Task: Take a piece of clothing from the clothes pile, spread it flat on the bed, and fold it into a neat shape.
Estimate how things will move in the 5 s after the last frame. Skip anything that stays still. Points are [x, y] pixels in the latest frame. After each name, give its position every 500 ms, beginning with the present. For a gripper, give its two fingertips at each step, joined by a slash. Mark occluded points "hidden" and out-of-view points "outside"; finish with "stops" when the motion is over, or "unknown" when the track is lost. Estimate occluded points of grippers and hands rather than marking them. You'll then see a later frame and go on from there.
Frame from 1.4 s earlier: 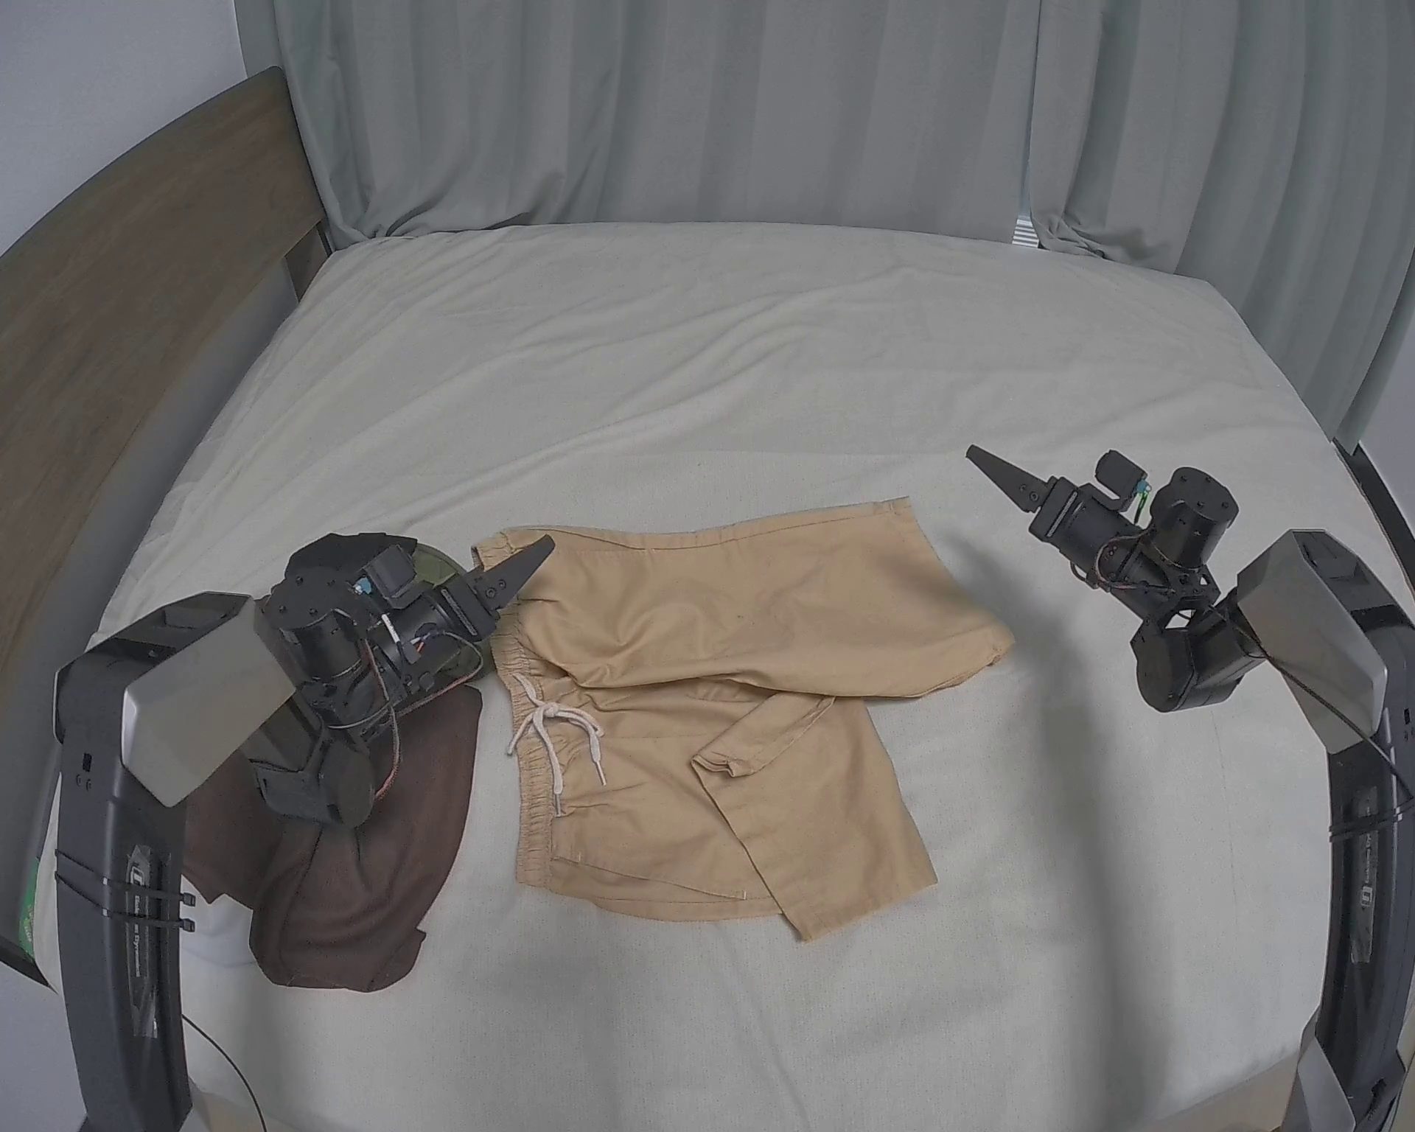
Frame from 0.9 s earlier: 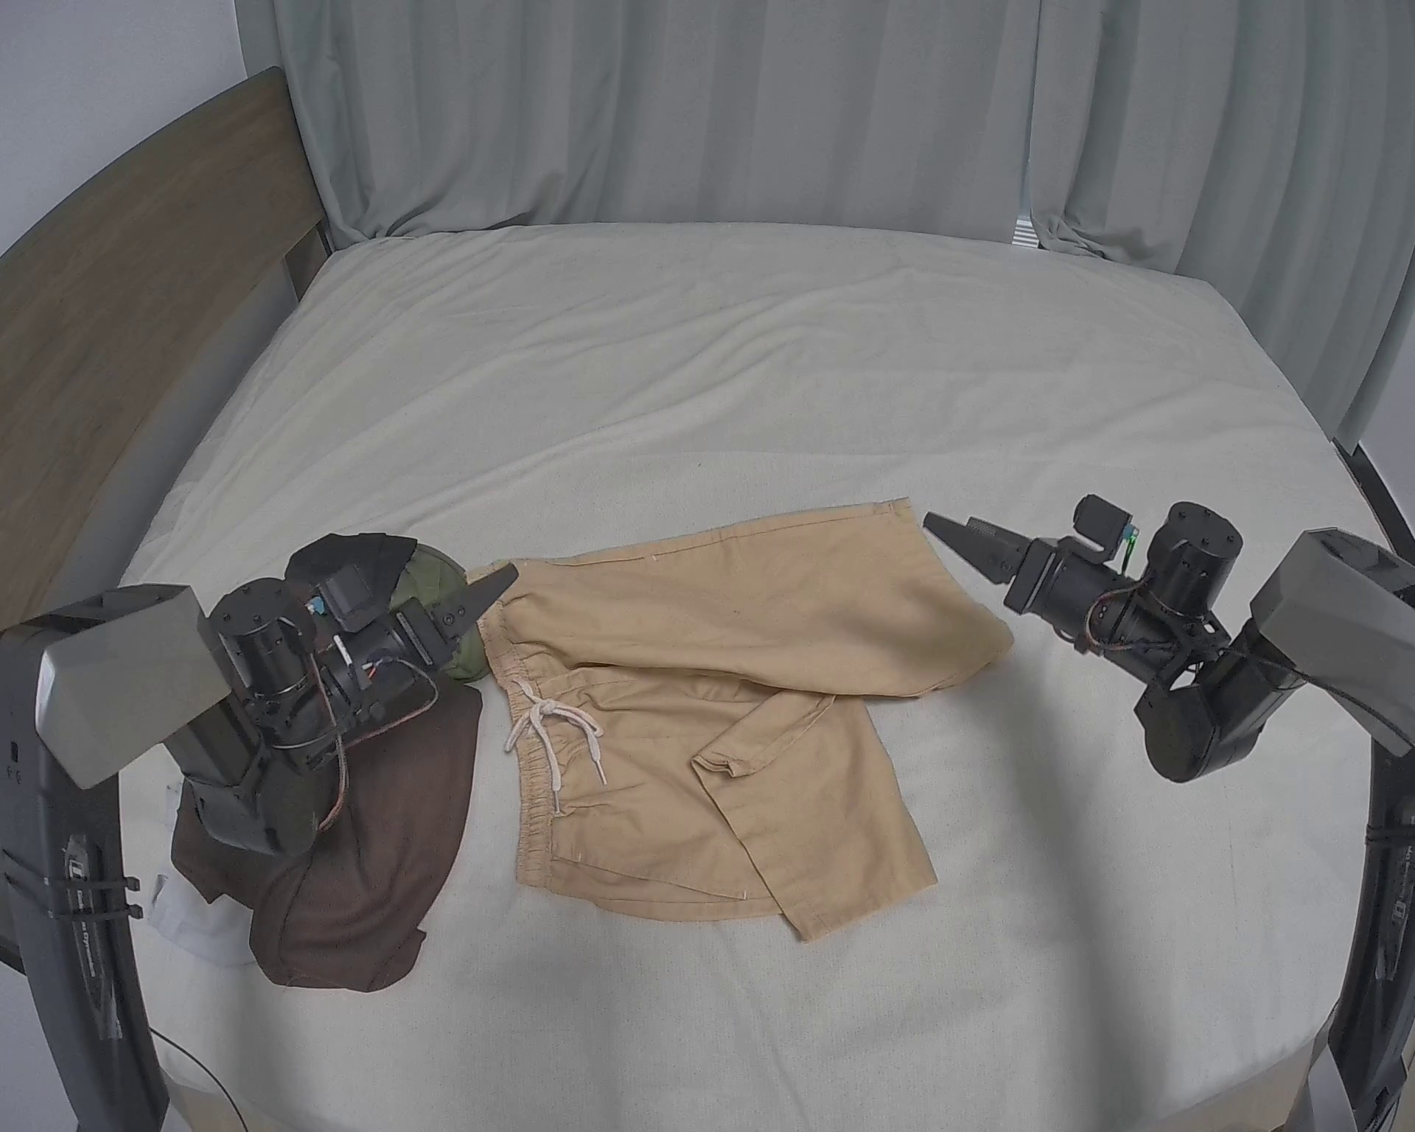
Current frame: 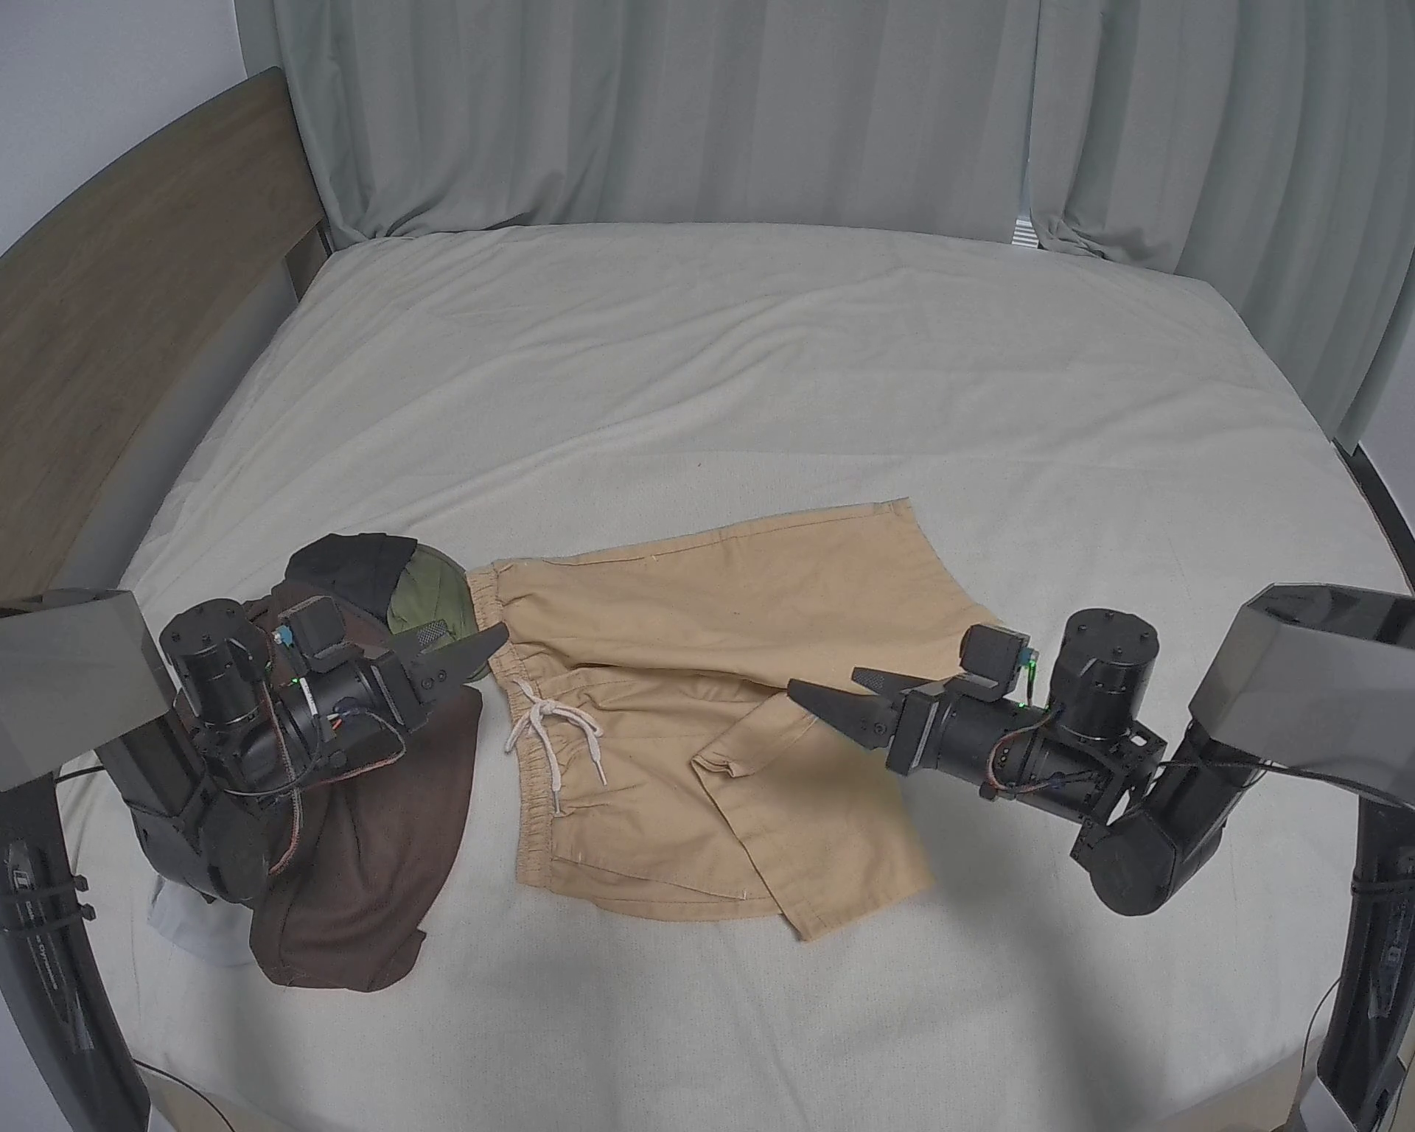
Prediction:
tan drawstring shorts: [730, 707] [730, 707] [730, 707] [730, 707] [730, 707] [730, 707] [730, 707] [732, 707] [747, 710] stops
robot's right gripper: [797, 678]/[861, 666] [740, 732]/[805, 729] [711, 765]/[775, 772] [702, 749]/[761, 771] [721, 735]/[737, 745] [758, 746]/[762, 748] [879, 714]/[882, 717] [946, 691]/[949, 694] [996, 656]/[999, 658] [1011, 647]/[1014, 649] [1008, 605]/[1059, 635]

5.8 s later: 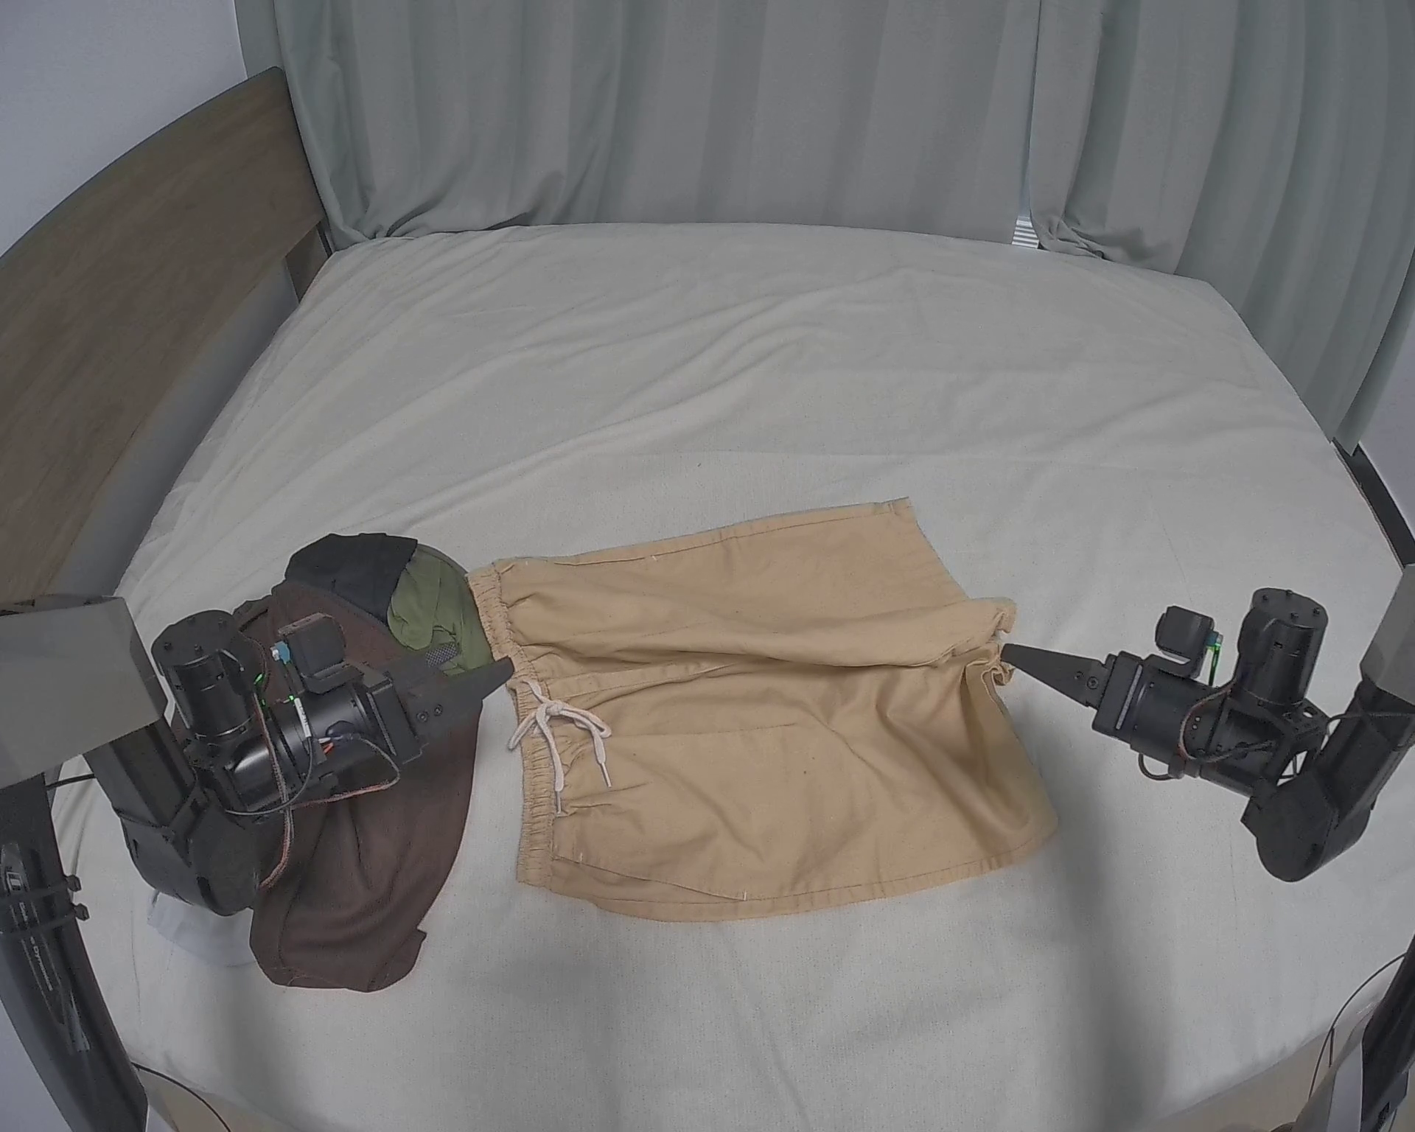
robot's left gripper: [453, 646]/[507, 664] [463, 708]/[510, 729] [471, 766]/[516, 784] [485, 803]/[533, 822] [494, 826]/[544, 843] [513, 845]/[564, 862] [533, 853]/[584, 872] [543, 860]/[576, 871] [543, 860]/[547, 861] [522, 847]/[526, 848] [520, 843]/[524, 845]
robot's right gripper: [1009, 645]/[1049, 666] [1029, 663]/[1070, 672] [1031, 665]/[1072, 674] [1036, 663]/[1076, 673] [1036, 661]/[1076, 672] [1038, 659]/[1079, 669] [1038, 659]/[1078, 670] [1037, 666]/[1077, 677] [1028, 756]/[1077, 754] [1023, 809]/[1072, 812] [1003, 837]/[1049, 839]

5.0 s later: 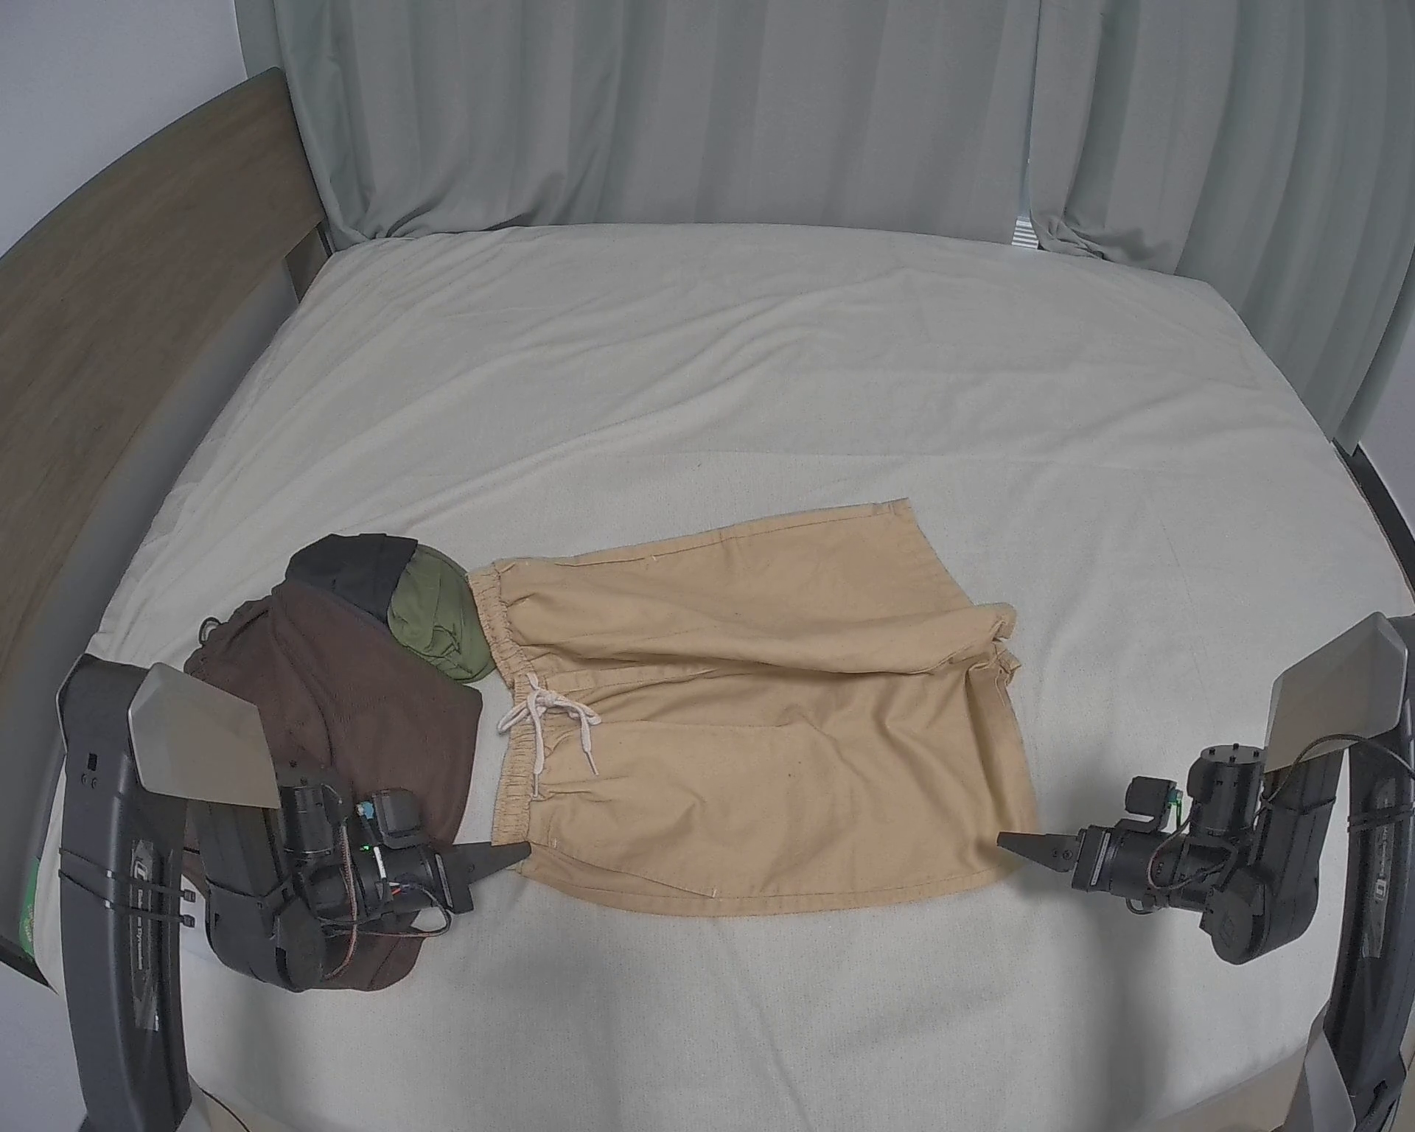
tan drawstring shorts: [756, 716] [756, 716] [756, 716] [756, 716] [756, 716] [758, 719] [762, 724] [763, 738] [765, 755] [766, 768] [767, 780]
robot's left gripper: [520, 843]/[524, 845] [520, 842]/[524, 844] [521, 841]/[525, 842] [521, 841]/[525, 842] [521, 841]/[525, 842] [521, 841]/[525, 842] [521, 854]/[525, 855] [517, 875]/[521, 877] [505, 895]/[508, 897] [499, 922]/[503, 925] [492, 955]/[496, 958]
robot's right gripper: [1003, 837]/[1049, 839] [993, 850]/[1026, 862] [1021, 808]/[1046, 826] [1019, 815]/[1042, 832] [1019, 819]/[1036, 831] [1033, 834]/[1034, 835] [1044, 862]/[1046, 862] [1053, 876]/[1054, 876] [1059, 908]/[1061, 907] [1064, 926]/[1066, 925] [1071, 929]/[1073, 928]

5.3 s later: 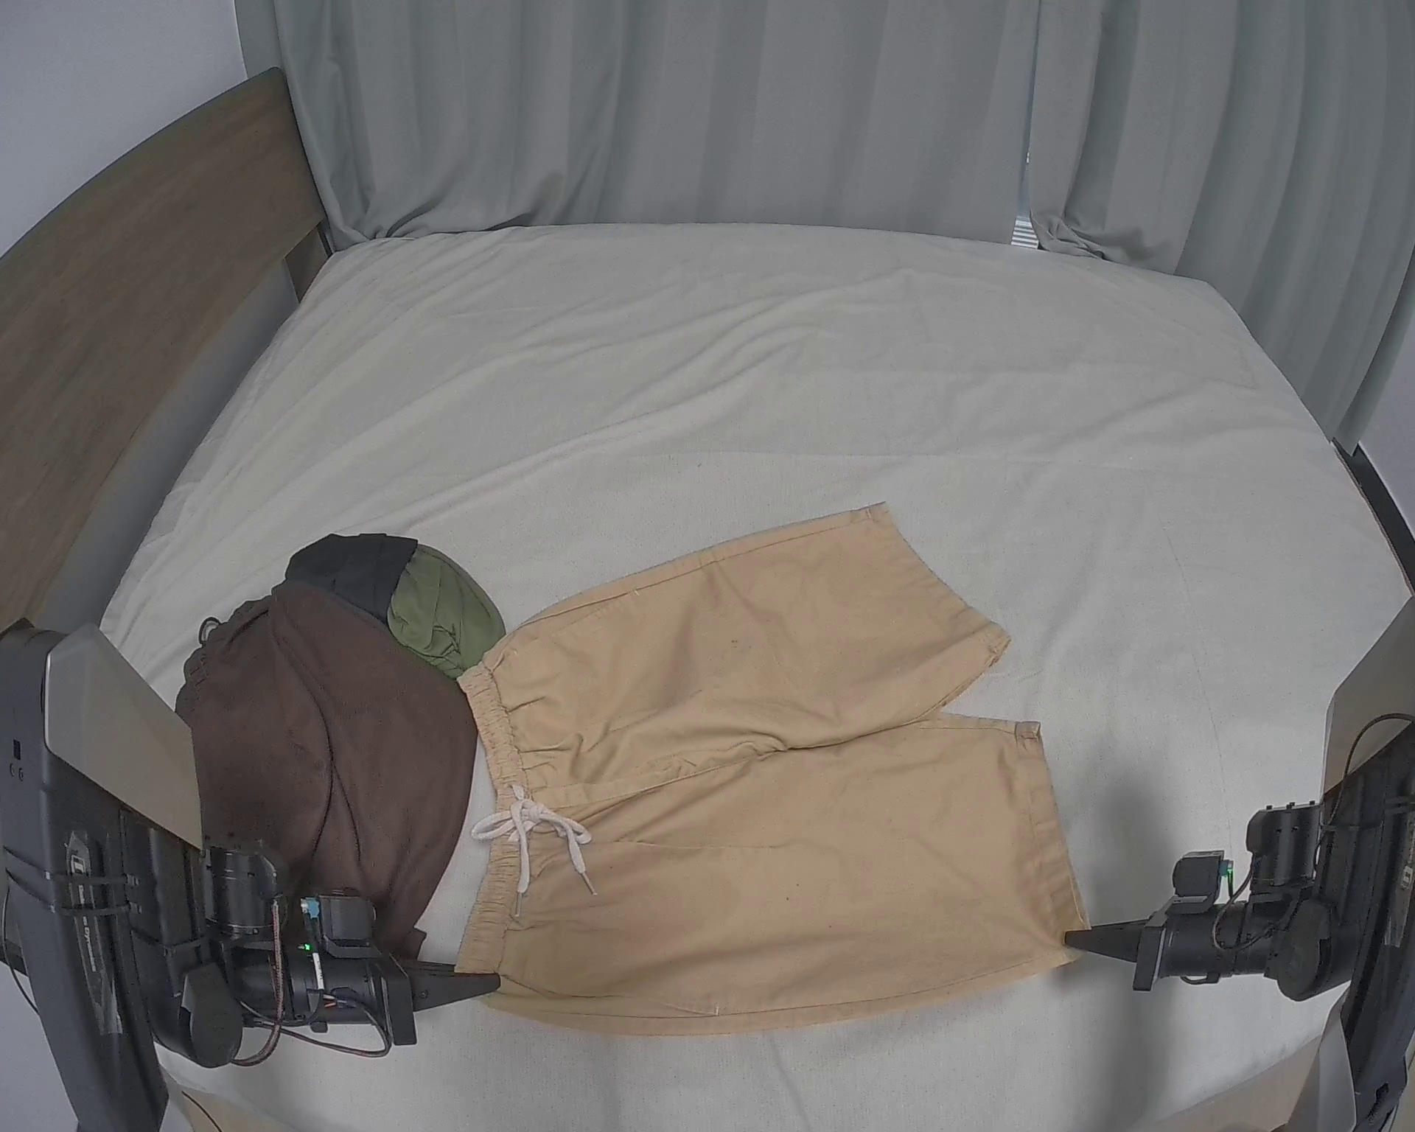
tan drawstring shorts: [767, 787] [767, 789] [769, 780] [764, 756] [759, 731] [761, 713] [764, 694] [767, 680] [768, 673] [766, 666] [761, 663]
robot's left gripper: [489, 975]/[493, 978] [497, 986]/[500, 989] [501, 948]/[504, 952] [499, 893]/[502, 897] [496, 850]/[499, 853] [488, 827]/[492, 829] [480, 799]/[484, 800] [471, 785]/[475, 785] [467, 769]/[471, 770] [463, 756]/[467, 755] [461, 737]/[464, 736]
robot's right gripper: [1070, 933]/[1073, 932] [1071, 928]/[1074, 926] [1079, 884]/[1081, 883] [1080, 809]/[1082, 809] [1084, 750]/[1086, 750] [1084, 689]/[1086, 688] [1087, 645]/[1089, 644] [1088, 592]/[1089, 592] [1061, 542]/[1063, 542] [1034, 494]/[1035, 495] [995, 480]/[997, 481]

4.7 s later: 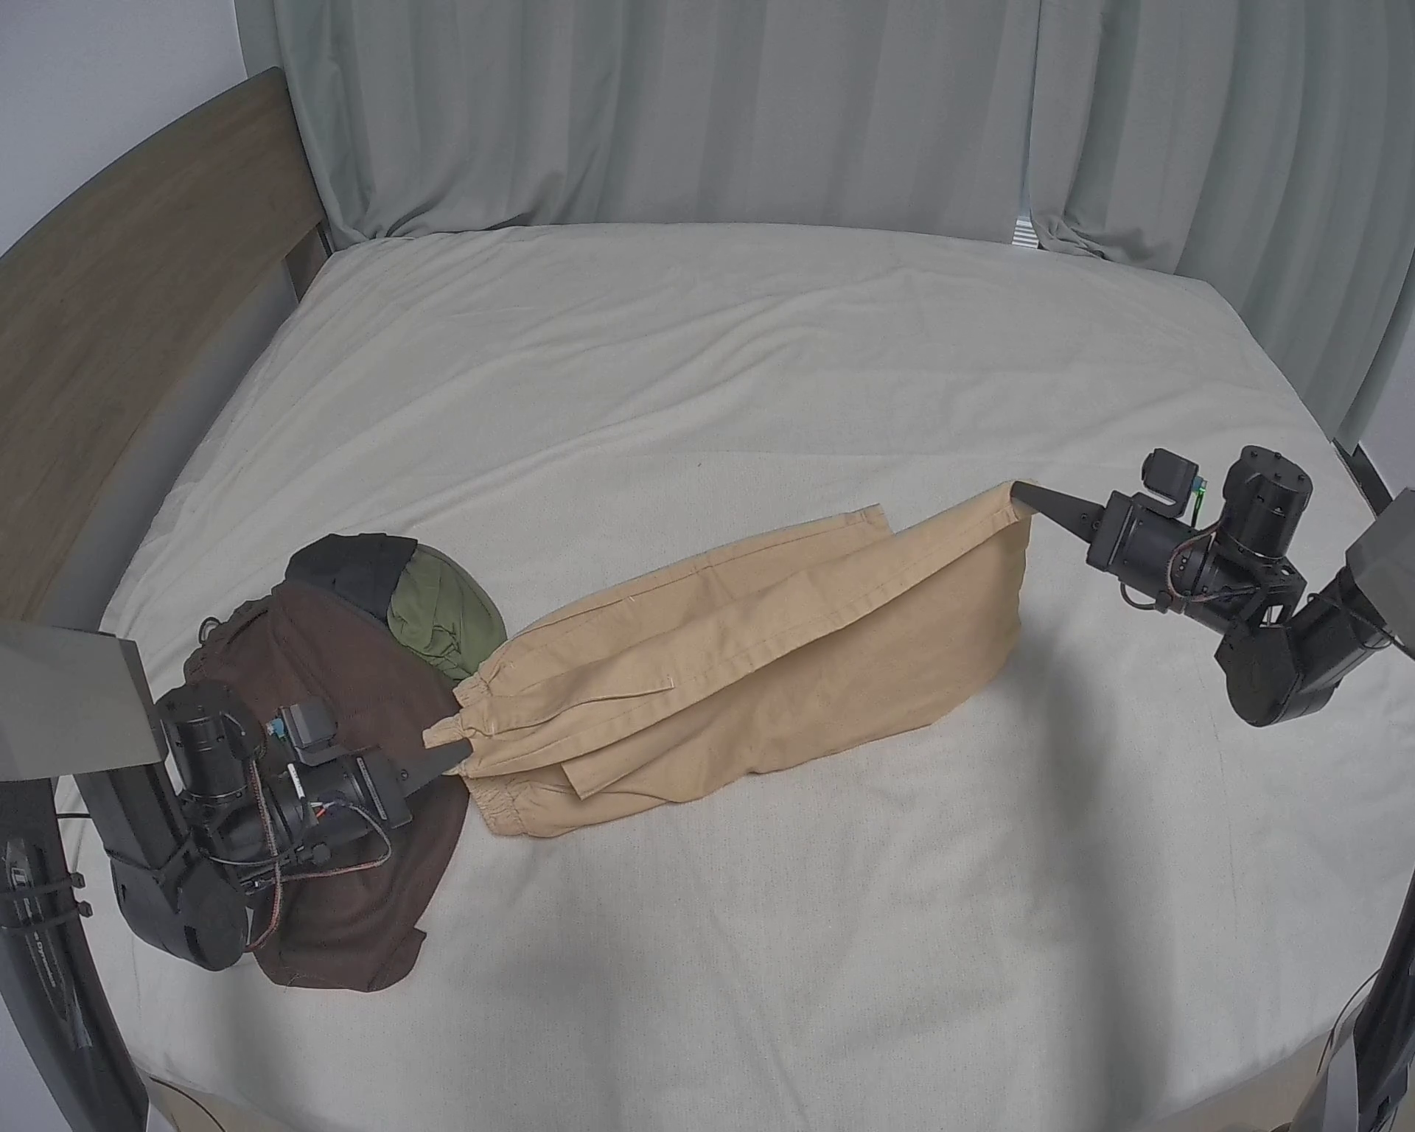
tan drawstring shorts: [765, 663] [758, 663] [752, 662] [747, 661] [739, 664] [731, 667] stops
robot's left gripper: [460, 745]/[464, 744] [463, 733]/[466, 732] [465, 726]/[469, 724] [460, 716]/[464, 714] [464, 702]/[467, 700] [434, 694]/[479, 670] [432, 691]/[477, 669] [445, 698]/[499, 702] [440, 692]/[502, 710] stops
robot's right gripper: [1018, 485]/[1020, 486] [984, 479]/[986, 480] [967, 466]/[969, 467] [949, 469]/[951, 470] [937, 482]/[940, 483] [914, 444]/[960, 464] [937, 498]/[975, 518] [965, 575]/[994, 588] [966, 624]/[996, 639] [946, 672]/[979, 688] [939, 693]/[972, 709]

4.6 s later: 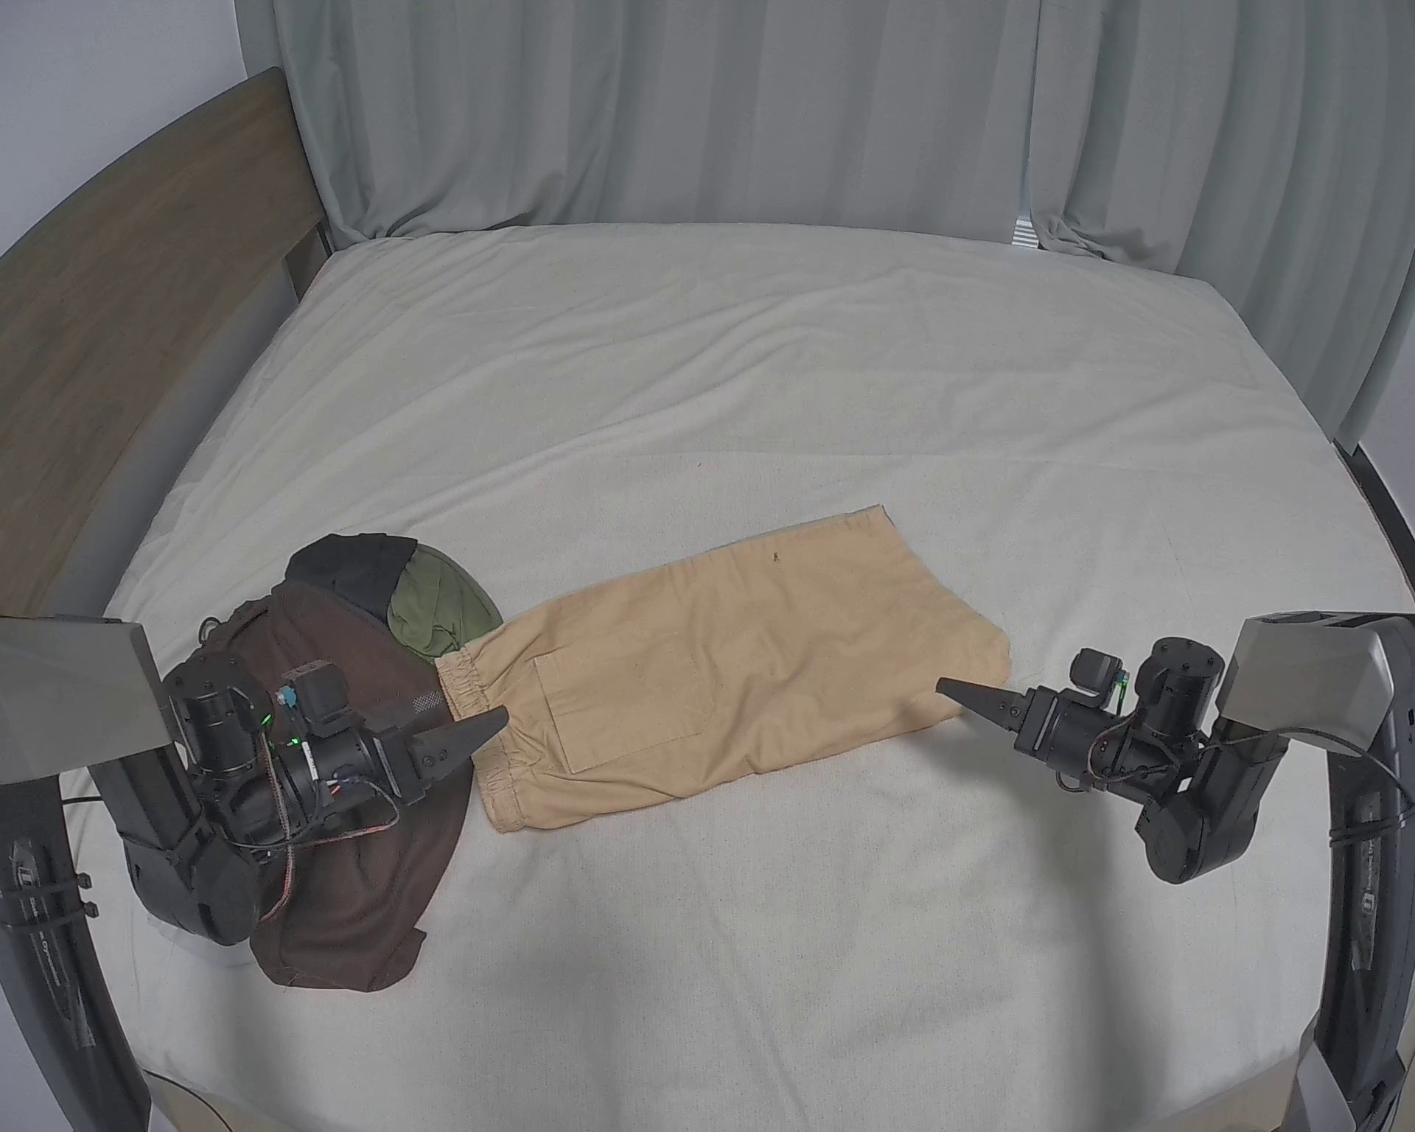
robot's right gripper: [944, 679]/[976, 696] [939, 694]/[972, 710] [929, 713]/[963, 727] [925, 711]/[959, 725] [921, 708]/[955, 721] [914, 696]/[949, 710] [890, 681]/[927, 696] [875, 664]/[915, 680] [868, 674]/[905, 688] [887, 688]/[890, 689] [906, 714]/[908, 715]

